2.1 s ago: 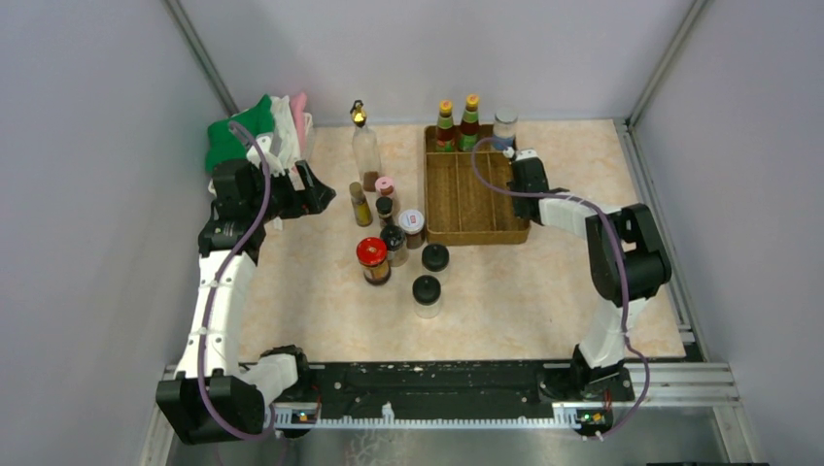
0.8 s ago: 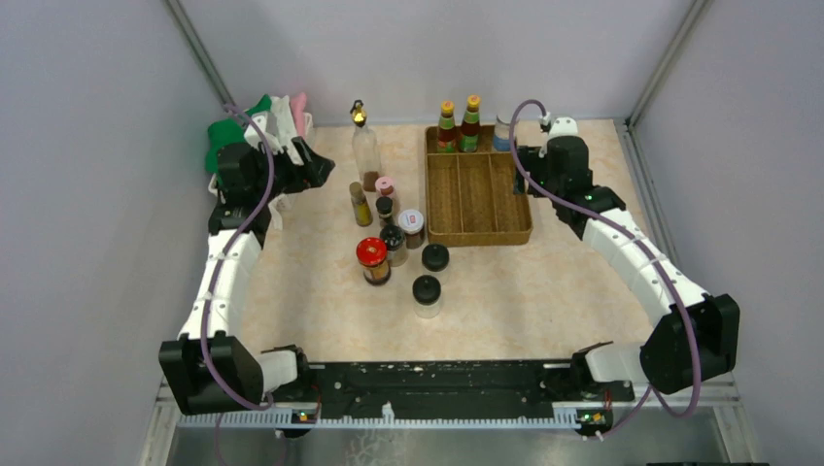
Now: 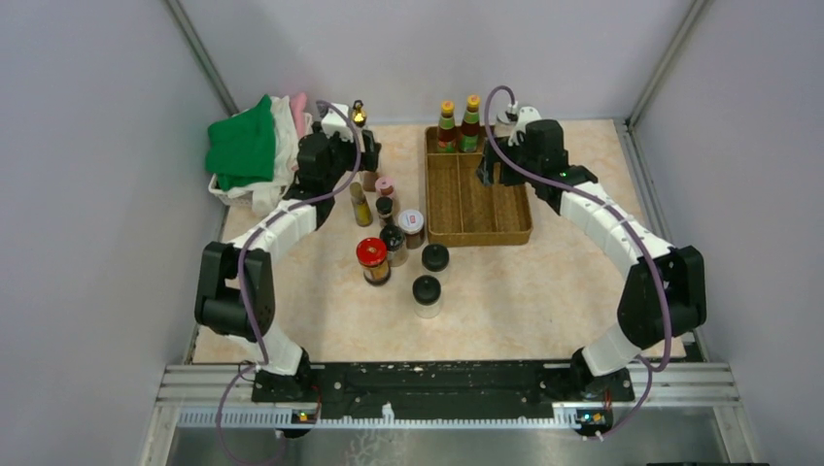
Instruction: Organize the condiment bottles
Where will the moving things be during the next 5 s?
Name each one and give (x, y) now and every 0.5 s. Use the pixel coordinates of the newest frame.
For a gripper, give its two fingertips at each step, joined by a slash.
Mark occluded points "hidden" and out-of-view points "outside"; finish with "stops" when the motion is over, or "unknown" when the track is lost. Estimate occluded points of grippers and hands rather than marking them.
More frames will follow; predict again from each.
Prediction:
clear glass bottle with gold spout: (367, 153) (367, 153) (368, 151) (374, 133) (400, 116) (427, 128) (438, 146) stops
robot's left gripper: (348, 139)/(379, 145) (357, 150)/(386, 155) (362, 142)/(382, 146) (370, 125)/(390, 131) (396, 89)/(412, 101) (433, 121)/(440, 133) (445, 131)/(452, 144) (448, 134)/(457, 147) (448, 133)/(457, 147) (437, 134)/(452, 156) (398, 134)/(423, 152)
robot's right gripper: (476, 172)/(504, 168) (472, 183)/(497, 180) (471, 190)/(494, 187) (471, 191)/(492, 188) (470, 193)/(490, 190) (471, 196)/(490, 193) (470, 199)/(489, 196) (466, 205)/(484, 203) (465, 205)/(481, 203) (463, 206)/(480, 205) (457, 218)/(476, 213)

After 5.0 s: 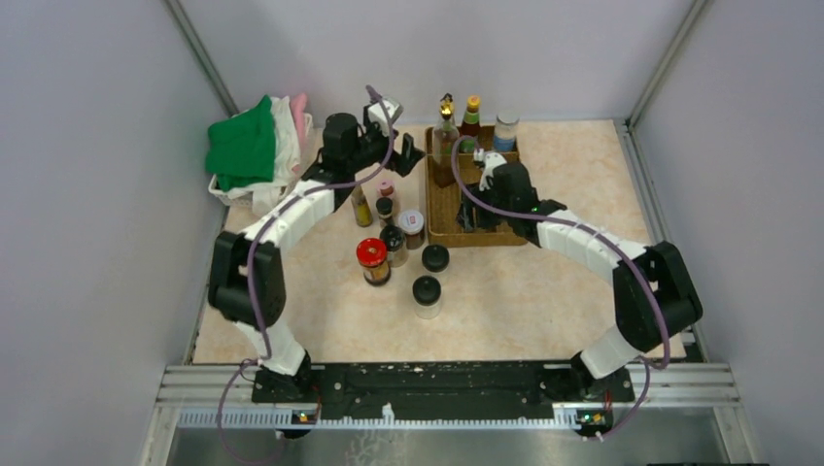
black-lidded jar of white powder: (435, 261) (431, 263) (426, 264) (422, 262) (426, 263) (441, 254) (486, 213) (503, 179) (504, 166) stops
robot's left gripper: (399, 134)/(424, 152) (368, 187)/(397, 195) (360, 188)/(390, 195) (361, 190)/(391, 196) (361, 191)/(390, 197) (361, 192)/(390, 198) (366, 194)/(382, 197) (366, 194)/(383, 198) (368, 197)/(384, 200) (365, 196)/(388, 200) (359, 195)/(384, 199)
robot's right gripper: (458, 218)/(476, 213) (452, 245)/(470, 237) (412, 258)/(429, 247) (408, 252)/(431, 239) (412, 267)/(435, 254) (427, 260)/(450, 248) (484, 187)/(511, 183) (499, 168)/(523, 167) (493, 155)/(515, 155) (495, 158)/(530, 157) (463, 239)/(499, 227)

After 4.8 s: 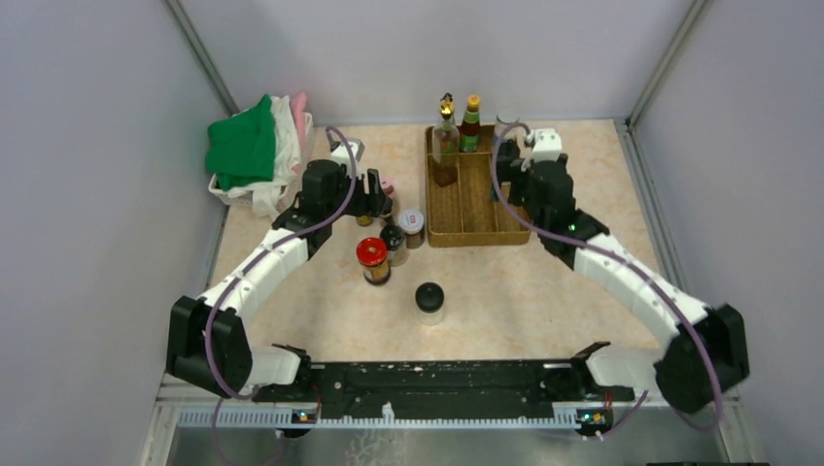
black-lidded jar of white powder: (430, 304) (429, 304) (424, 306) (416, 312) (412, 314) (409, 315) (404, 316) (401, 310) (447, 262) (496, 206) (507, 193)
robot's left gripper: (361, 193)/(386, 197) (358, 203)/(385, 206) (352, 223)/(378, 226) (354, 226)/(380, 229) (356, 228)/(381, 231) (359, 228)/(384, 231) (362, 230)/(387, 233) stops
robot's right gripper: (493, 177)/(533, 174) (449, 288)/(481, 269) (417, 304)/(444, 280) (406, 309)/(431, 284) (411, 321)/(432, 293) (404, 340)/(419, 309) (394, 336)/(410, 306) (375, 314)/(388, 295) (417, 250)/(438, 233) (496, 182)/(521, 178) (498, 179)/(521, 176)

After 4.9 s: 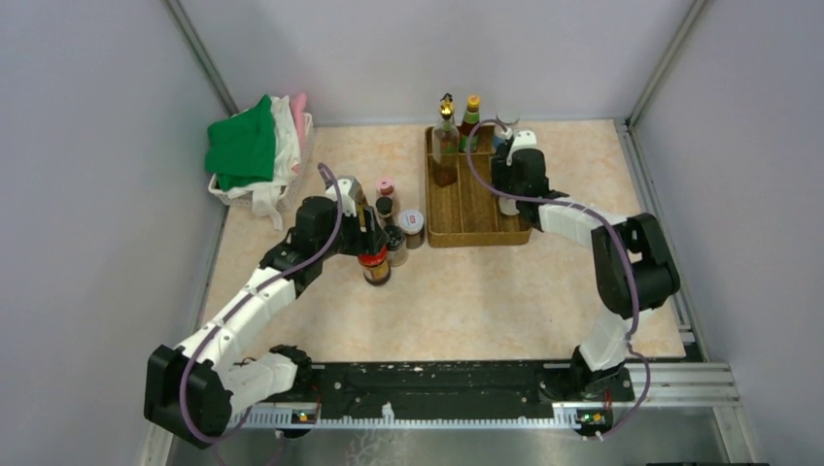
red-lidded sauce jar: (373, 260) (373, 260) (373, 260) (377, 266) (374, 260) (374, 256) (372, 267) (405, 256) (474, 224) (490, 191) (483, 173)
robot's left gripper: (364, 234)/(388, 237) (366, 237)/(390, 240) (366, 237)/(390, 240) (360, 258)/(389, 259) (361, 264)/(390, 263) (365, 257)/(384, 256) (357, 273)/(377, 273) (395, 258)/(413, 265) (462, 221)/(480, 231) (476, 182)/(494, 191) (465, 172)/(483, 178)
robot's right gripper: (497, 179)/(521, 176) (495, 169)/(518, 167) (497, 170)/(532, 170) (519, 160)/(559, 163) (509, 189)/(547, 190) (507, 198)/(544, 198) (505, 201)/(542, 200) (504, 201)/(541, 201) (509, 199)/(547, 200) (511, 203)/(548, 206) (508, 209)/(545, 211)

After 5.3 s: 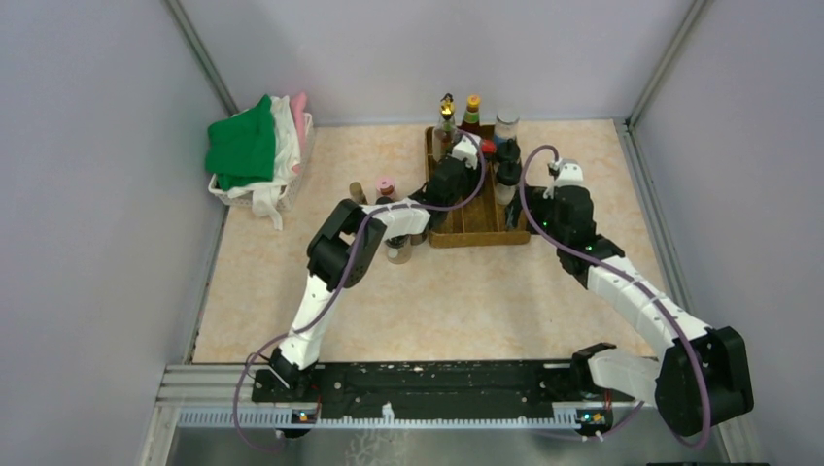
robot's left gripper: (466, 166)/(483, 172) (466, 166)/(483, 171) (465, 169)/(482, 174) (463, 175)/(480, 179) (463, 180)/(483, 186) (462, 191)/(472, 194) (482, 180)/(486, 182) (479, 208)/(481, 209) (484, 198)/(486, 199) (485, 190)/(488, 191) (481, 182)/(484, 183)

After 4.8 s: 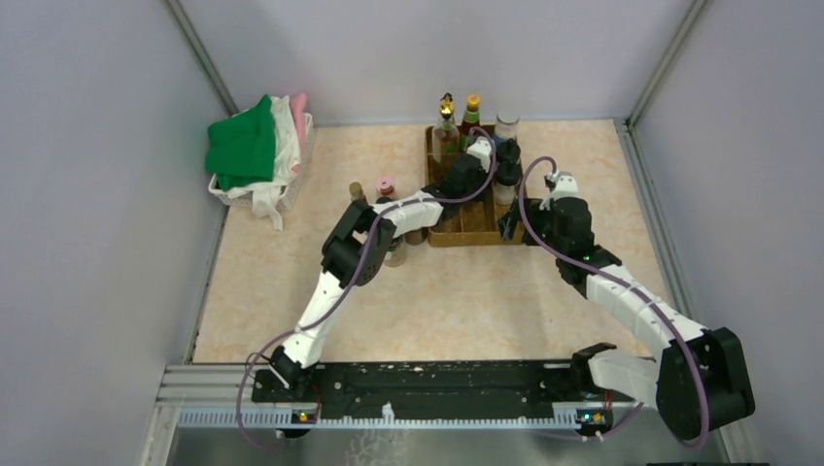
clear glass bottle with gold spout: (444, 147) (441, 150) (432, 162) (429, 164) (429, 164) (432, 162) (434, 161) (431, 160) (428, 160) (424, 160) (421, 160)
black-lidded jar of white powder: (506, 161) (499, 173) (485, 202) (487, 205) (495, 202) (499, 200) (502, 198) (499, 196) (496, 192) (493, 186) (489, 179)
black-lidded jar of white powder: (506, 185) (497, 196) (479, 225) (480, 228) (488, 227) (491, 224) (496, 222) (494, 218) (491, 214) (492, 209) (493, 203)
red-lidded sauce jar: (478, 167) (470, 175) (455, 196) (458, 197) (466, 192) (470, 189) (474, 188) (471, 184) (467, 181) (464, 178) (462, 175)
wicker divided tray: (478, 187) (466, 196) (447, 220) (449, 223) (457, 220) (461, 218) (463, 216) (461, 214) (458, 212) (458, 208) (460, 205)
yellow-capped sauce bottle: (445, 129) (443, 137) (438, 159) (442, 160) (449, 155) (452, 152) (454, 151) (450, 150) (445, 148) (439, 147) (433, 145)
yellow-capped sauce bottle: (470, 126) (468, 136) (460, 163) (464, 165) (471, 160) (475, 157) (476, 156) (471, 153) (467, 152) (461, 149) (455, 145)
silver-lidded jar with blue label: (505, 131) (502, 143) (492, 172) (496, 175) (503, 171) (506, 169) (508, 166) (504, 163) (499, 160) (493, 154) (488, 148)
glass shaker with shiny black top: (393, 246) (383, 260) (361, 290) stops
robot's left gripper: (482, 183)/(486, 184) (467, 187)/(482, 193) (445, 216)/(463, 226) (450, 217)/(467, 227) (458, 214)/(476, 224) (463, 211)/(481, 221) (462, 210)/(482, 220) (477, 209)/(477, 209) (474, 206)/(476, 207) (476, 201)/(478, 202) (453, 204)/(455, 205)
robot's right gripper: (499, 220)/(533, 221) (499, 221)/(533, 222) (502, 226)/(537, 226) (503, 229)/(537, 229) (482, 254)/(511, 248) (488, 257)/(509, 254) (496, 257)/(498, 257) (498, 252)/(499, 252) (498, 250)/(500, 250) (502, 242)/(504, 242) (509, 230)/(510, 230)

